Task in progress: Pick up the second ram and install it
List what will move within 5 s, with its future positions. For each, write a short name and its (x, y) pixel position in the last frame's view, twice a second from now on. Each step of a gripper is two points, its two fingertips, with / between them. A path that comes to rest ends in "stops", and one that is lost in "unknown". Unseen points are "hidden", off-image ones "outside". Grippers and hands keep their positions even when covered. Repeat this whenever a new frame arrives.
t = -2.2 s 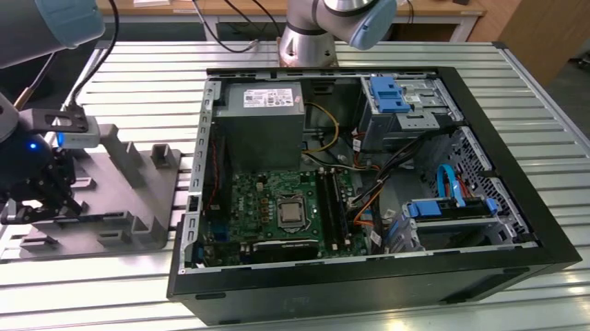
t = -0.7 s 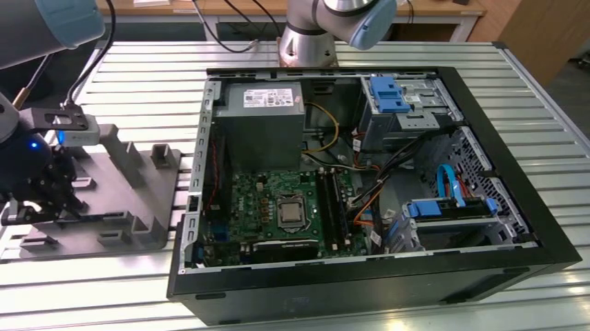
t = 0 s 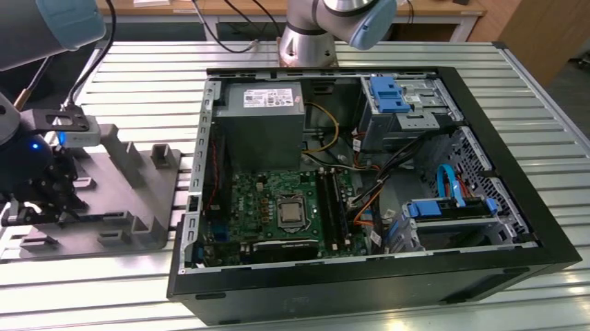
gripper: (83, 214)/(78, 226) (85, 216)/(81, 228) (88, 219)/(84, 230) (91, 221)/(87, 232) (92, 221)/(88, 233) (91, 223)/(89, 231) stops

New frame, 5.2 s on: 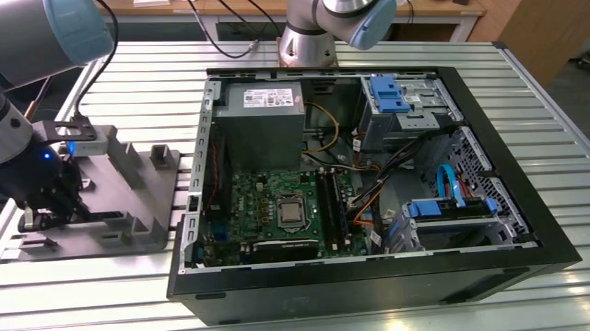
black RAM stick: (78, 218) (78, 218) (78, 217) (76, 216) (74, 213) (71, 211) (69, 209) (67, 207) (66, 205) (64, 203) (62, 201)
gripper: (88, 224)/(87, 226) (88, 224)/(87, 226) (87, 223)/(86, 225) (85, 221)/(84, 223) (82, 219)/(81, 221) (79, 217)/(79, 219) (77, 215)/(77, 217) (76, 213)/(75, 216) (74, 212)/(73, 214) stops

